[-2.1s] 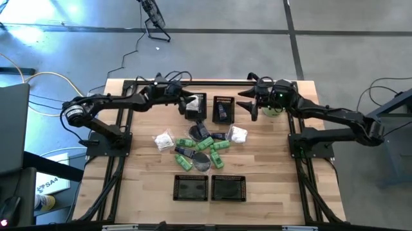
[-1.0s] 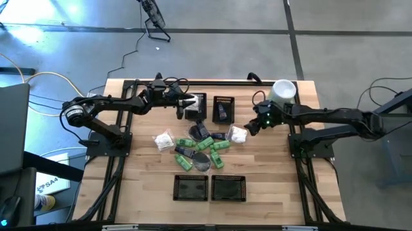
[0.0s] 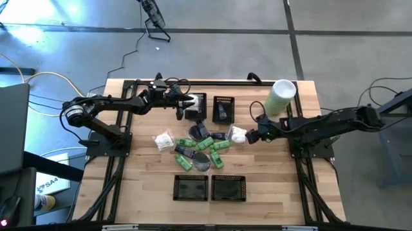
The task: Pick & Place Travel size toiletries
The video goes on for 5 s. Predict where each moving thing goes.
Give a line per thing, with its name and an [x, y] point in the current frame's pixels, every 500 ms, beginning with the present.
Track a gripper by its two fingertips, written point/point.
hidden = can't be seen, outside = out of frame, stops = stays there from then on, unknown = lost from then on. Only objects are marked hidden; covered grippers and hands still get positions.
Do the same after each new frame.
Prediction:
robot's left gripper: [194, 98]/[195, 103] [195, 95]/[196, 100] [193, 96]/[194, 100] [185, 98]/[186, 103] [180, 95]/[181, 100] [176, 91]/[177, 95] stops
robot's right gripper: [246, 136]/[251, 134] [245, 139]/[251, 136] [245, 139]/[250, 136] [243, 137]/[248, 135] [243, 137]/[248, 135] [244, 137]/[250, 137] [244, 139]/[251, 139] [242, 139]/[248, 139] [242, 137]/[249, 138] [236, 138]/[242, 139] [239, 141]/[239, 141]

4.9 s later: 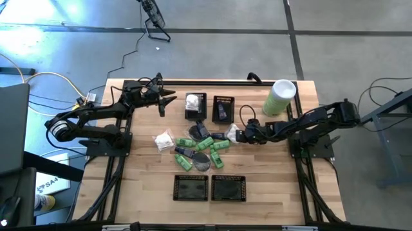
clear bag of cotton balls: [234, 133] [234, 134] [234, 123] [233, 107] [230, 102] [228, 97] stops
robot's left gripper: [176, 92]/[177, 96] [176, 92]/[177, 96] [176, 92]/[177, 96] [176, 91]/[178, 95] [184, 94]/[185, 102] [198, 97]/[199, 105] [211, 97]/[212, 105] [217, 97]/[219, 105] [220, 95]/[222, 102] [220, 98]/[221, 100] [221, 99]/[221, 99]
robot's right gripper: [238, 139]/[240, 139] [239, 143]/[239, 143] [239, 131]/[239, 131] [238, 109]/[238, 109] [232, 103]/[232, 103] stops

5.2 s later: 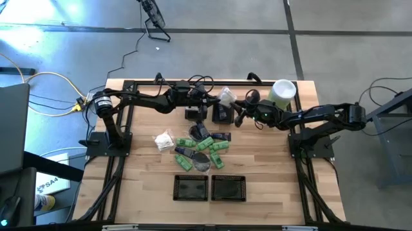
clear bag of cotton balls: [227, 97] [225, 91] [203, 87] [199, 100] [198, 100] [198, 101] [197, 102] stops
robot's left gripper: [221, 100]/[221, 100] [218, 94]/[218, 94] [202, 90]/[202, 90] [198, 98]/[198, 98] [199, 100]/[199, 100] [198, 101]/[199, 101] [194, 91]/[197, 94] [189, 87]/[192, 91] [197, 82]/[200, 86] [207, 94]/[208, 98] [207, 96]/[209, 100]
robot's right gripper: [229, 104]/[231, 102] [230, 107]/[236, 98] [241, 103]/[247, 95] [241, 103]/[248, 95] [241, 104]/[247, 95] [241, 104]/[247, 95] [241, 103]/[247, 95] [241, 102]/[248, 93] [242, 99]/[249, 91] [241, 104]/[243, 99] [241, 106]/[241, 106]

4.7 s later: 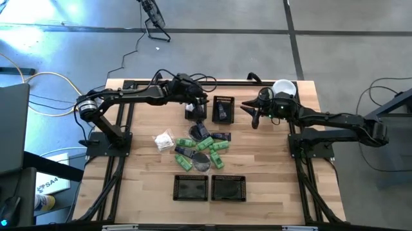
robot's left gripper: [208, 96]/[209, 100] [208, 94]/[210, 98] [205, 99]/[206, 103] [204, 109]/[204, 114] [184, 112]/[185, 117] [184, 115]/[184, 120] [185, 117]/[185, 122] [171, 125]/[173, 128] [168, 126]/[170, 130] [165, 126]/[169, 131] [164, 126]/[169, 133]

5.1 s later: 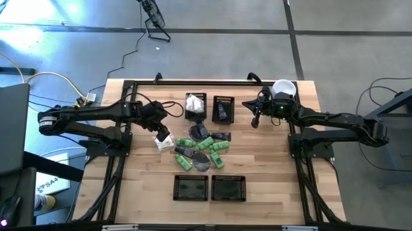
clear bag of cotton balls: [164, 141] [164, 141] [164, 142] [164, 142] [164, 142] [164, 142] [164, 142] [166, 139] [170, 130] [173, 121] [185, 113]
robot's left gripper: [164, 126]/[169, 132] [163, 129]/[169, 135] [165, 126]/[169, 132] [165, 125]/[168, 130] [166, 131]/[169, 135] [168, 131]/[171, 135] [169, 133]/[170, 134] [170, 134]/[170, 134] [176, 126]/[176, 126] [179, 117]/[179, 117] [188, 109]/[188, 109]

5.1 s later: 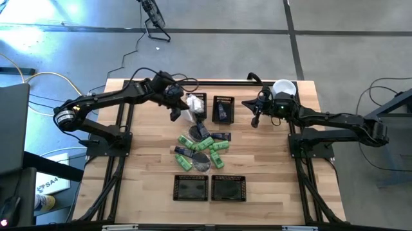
clear bag of cotton balls: [187, 112] [190, 111] [193, 110] stops
robot's left gripper: [189, 107]/[189, 107] [195, 101]/[195, 101] [199, 102]/[199, 102] [198, 103]/[198, 103] [199, 106]/[199, 106] [201, 97]/[204, 102] [208, 92]/[209, 95] [209, 100]/[209, 101] [193, 95]/[193, 95] [187, 95]/[187, 95] [187, 103]/[187, 103]
robot's right gripper: [242, 103]/[242, 102] [242, 97]/[243, 97] [243, 97]/[243, 97] [243, 97]/[243, 96] [243, 97]/[243, 97] [243, 97]/[243, 97] [243, 97]/[243, 97] [243, 99]/[243, 99] [245, 94]/[245, 94] [243, 95]/[243, 95] [238, 108]/[238, 108]

